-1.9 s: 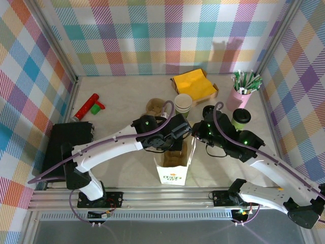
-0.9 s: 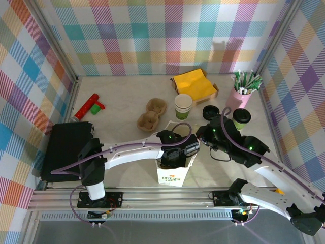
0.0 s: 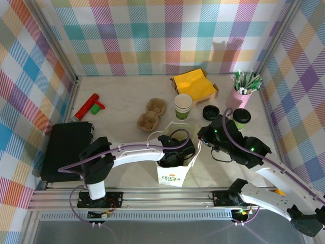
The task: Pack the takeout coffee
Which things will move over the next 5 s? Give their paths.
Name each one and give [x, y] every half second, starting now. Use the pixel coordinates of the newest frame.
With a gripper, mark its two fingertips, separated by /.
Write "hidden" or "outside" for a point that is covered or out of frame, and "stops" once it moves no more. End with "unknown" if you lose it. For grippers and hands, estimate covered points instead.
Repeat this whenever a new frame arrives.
white paper bag: [178, 154] [178, 154] [179, 154] [178, 154] [177, 153] [174, 155] [177, 154] [181, 153] [183, 150] [186, 146] [186, 146]
brown pulp cup carrier: hidden hidden hidden hidden hidden hidden hidden [181, 158] [182, 154] [183, 149] [183, 149]
robot's left gripper: [173, 169]/[173, 169] [172, 172]/[172, 172] [172, 173]/[172, 173] [175, 168]/[175, 168] [177, 163]/[177, 163] [180, 158]/[180, 158] [187, 151]/[188, 151] [187, 143]/[187, 143] [178, 129]/[178, 129] [150, 120]/[153, 119] [150, 125]/[158, 125]
robot's right gripper: [200, 132]/[200, 132] [200, 132]/[201, 133] [200, 132]/[201, 133] [199, 132]/[199, 132] [199, 131]/[200, 132] [201, 132]/[201, 132] [199, 130]/[199, 130] [198, 128]/[199, 128] [198, 124]/[198, 125] [198, 116]/[205, 119] [216, 106]/[235, 114]

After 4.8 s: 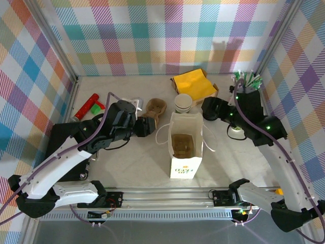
white paper bag: [186, 146] [187, 146] [187, 146] [184, 142] [180, 137] [177, 134] [178, 134] stops
brown pulp cup carrier: [183, 149] [183, 149] [183, 149] [180, 144] [176, 140] [174, 136] [174, 137] [175, 137] stops
robot's left gripper: [146, 123]/[154, 123] [162, 130]/[170, 131] [168, 123]/[174, 123] [164, 121]/[174, 122] [168, 120]/[169, 121] [161, 114]/[162, 114] [162, 115]/[162, 115] stops
robot's right gripper: [206, 103]/[223, 110] [231, 113]/[249, 124] [235, 118]/[252, 128] [238, 116]/[256, 126] [236, 116]/[253, 124] [236, 112]/[253, 119] [237, 112]/[253, 118] [238, 112]/[253, 117] [236, 112]/[251, 117] [237, 114]/[251, 118] [237, 115]/[251, 120]

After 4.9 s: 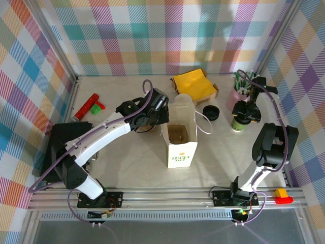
green coffee cup with black lid: [240, 120] [240, 120] [232, 124] [225, 126] [225, 127] [225, 127] [225, 128] [224, 129] [223, 128] [223, 119] [211, 112]
robot's left gripper: [164, 116]/[164, 116] [164, 116]/[164, 116] [164, 116]/[165, 116] [164, 117]/[165, 117] [164, 117]/[164, 117] [164, 117]/[165, 117] [164, 118]/[165, 117] [164, 118]/[165, 118] [164, 112]/[172, 110] [147, 115]/[155, 114] [137, 139]/[143, 138]
robot's right gripper: [237, 115]/[251, 120] [236, 115]/[249, 119] [226, 117]/[239, 119] [221, 122]/[235, 124] [221, 122]/[236, 124] [221, 121]/[236, 124] [220, 122]/[234, 123] [221, 122]/[234, 123] [219, 121]/[233, 123] [222, 115]/[237, 117] [215, 105]/[231, 107]

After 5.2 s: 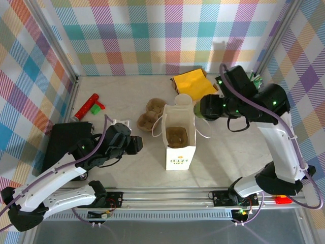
green coffee cup with black lid: [205, 109] [177, 128] [181, 134] [183, 138] [182, 137] [183, 139] stops
robot's left gripper: [135, 142]/[141, 141] [142, 158]/[147, 158] [157, 157]/[161, 157] [168, 158]/[172, 159] [156, 153]/[161, 153] [147, 151]/[152, 151] stops
robot's right gripper: [205, 106]/[221, 107] [177, 124]/[192, 122] [178, 133]/[193, 131] [181, 134]/[196, 133] [177, 131]/[192, 130] [178, 135]/[192, 133] [180, 140]/[195, 138] [180, 139]/[194, 137] stops

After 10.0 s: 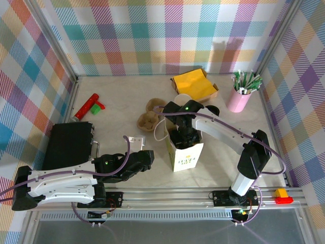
robot's right gripper: [177, 147]/[190, 144] [177, 148]/[190, 145] [177, 148]/[189, 145] [177, 148]/[189, 144] [177, 147]/[190, 144] [177, 147]/[190, 144] [177, 148]/[189, 145] [177, 147]/[189, 144] [176, 146]/[191, 143] [175, 144]/[192, 140] [175, 141]/[193, 138]

